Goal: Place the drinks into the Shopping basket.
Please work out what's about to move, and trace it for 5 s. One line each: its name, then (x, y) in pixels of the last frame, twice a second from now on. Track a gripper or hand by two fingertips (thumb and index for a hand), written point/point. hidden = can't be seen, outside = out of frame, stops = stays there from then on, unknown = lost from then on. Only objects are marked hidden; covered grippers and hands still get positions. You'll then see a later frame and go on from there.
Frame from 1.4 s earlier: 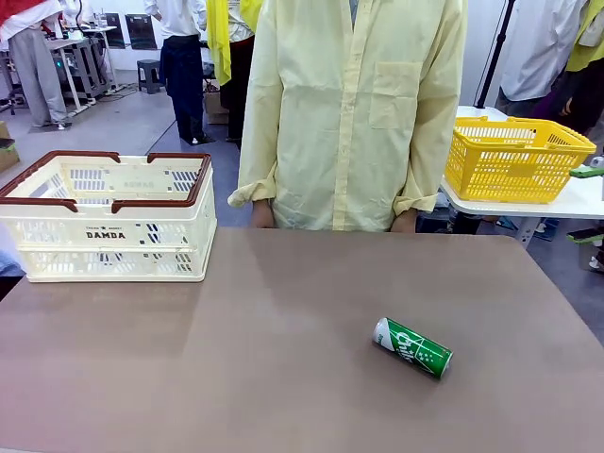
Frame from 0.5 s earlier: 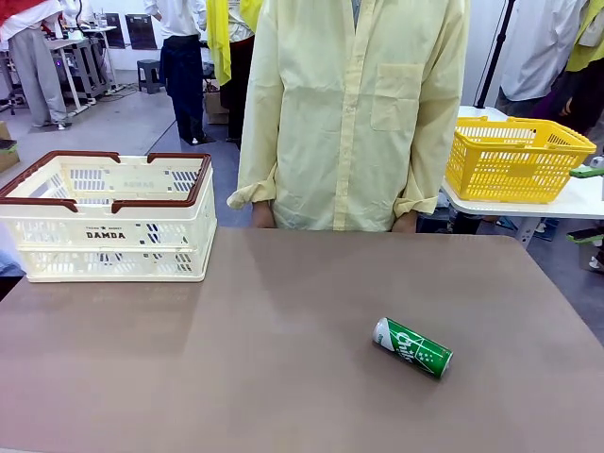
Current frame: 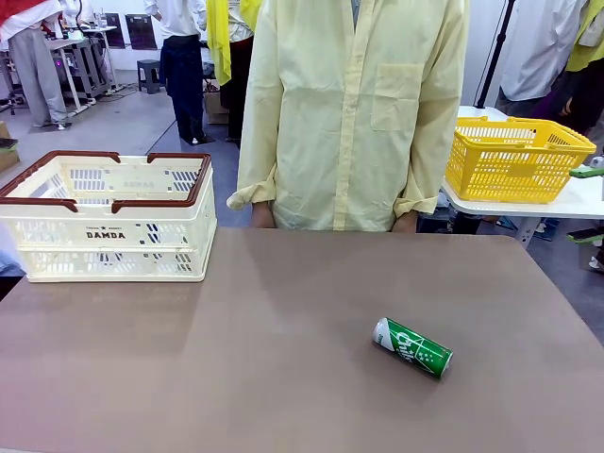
robot's left gripper: outside/(14, 143) (165, 85)/(158, 137) (300, 222)/(260, 237) (302, 217)/(263, 233) (374, 245)/(334, 242) (418, 292)/(406, 267) (431, 323)/(442, 298) (433, 328)/(445, 301) (417, 353)/(438, 321) (397, 364)/(418, 334) (396, 367)/(415, 338)
robot's right gripper: (573, 238)/(574, 178) (573, 237)/(574, 178) (573, 237)/(574, 178) (573, 237)/(574, 178) (573, 238)/(574, 178) outside outside outside stops

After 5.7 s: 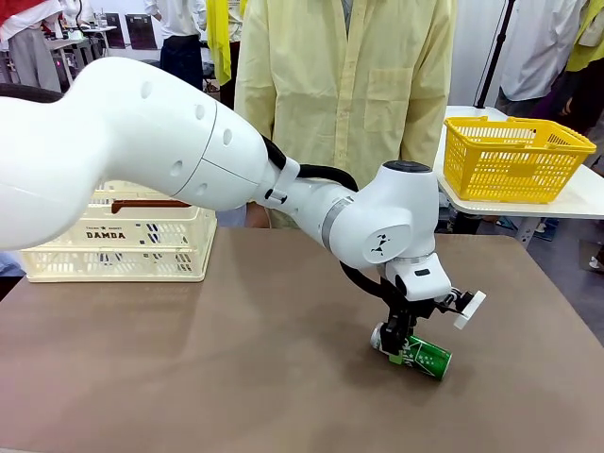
green soda can: (411, 351) (384, 317) (323, 256) (217, 316) (198, 289) (142, 212) (95, 154) (118, 162) (132, 166) (149, 170) (156, 185)
robot's left gripper: (399, 362)/(410, 344) (388, 319)/(389, 300) (324, 272)/(307, 257) (247, 313)/(213, 310) (247, 322)/(213, 319) (158, 200)/(123, 205) (113, 152)/(82, 161) (132, 164)/(105, 170) (143, 169)/(117, 173) (167, 168)/(144, 171) (171, 190)/(149, 193)

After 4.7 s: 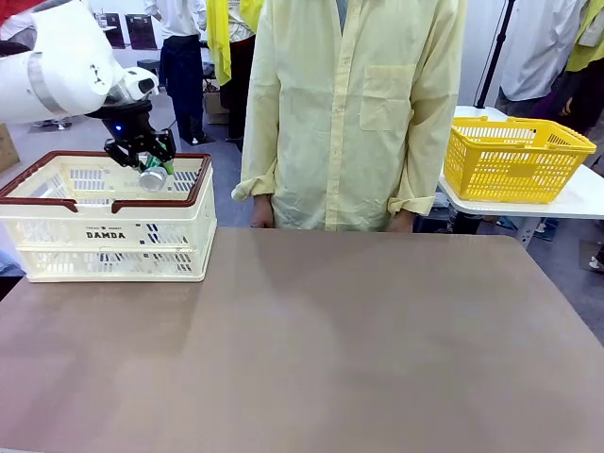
green soda can: (155, 172) (156, 194) (158, 201) (159, 232) (159, 240) stops
hand on the left: (272, 232)/(264, 243) (271, 232)/(263, 243) (271, 232)/(263, 243) (271, 232)/(263, 243) (271, 232)/(264, 243) (273, 232)/(265, 243) (278, 231)/(271, 243) (289, 231)/(281, 243) (298, 230)/(290, 241) stops
hand on the right: (389, 243)/(394, 254) (388, 243)/(394, 254) (387, 243)/(393, 254) (386, 242)/(392, 253) (386, 241)/(392, 252) (387, 240)/(393, 252) (392, 239)/(397, 251) (402, 239)/(408, 251) (411, 241)/(417, 252) stops
robot's left gripper: (171, 174)/(148, 177) (171, 197)/(148, 200) (173, 205)/(150, 208) (177, 204)/(144, 207) (178, 201)/(141, 206) (167, 177)/(130, 186) (131, 85)/(103, 123) outside outside/(4, 182) outside outside

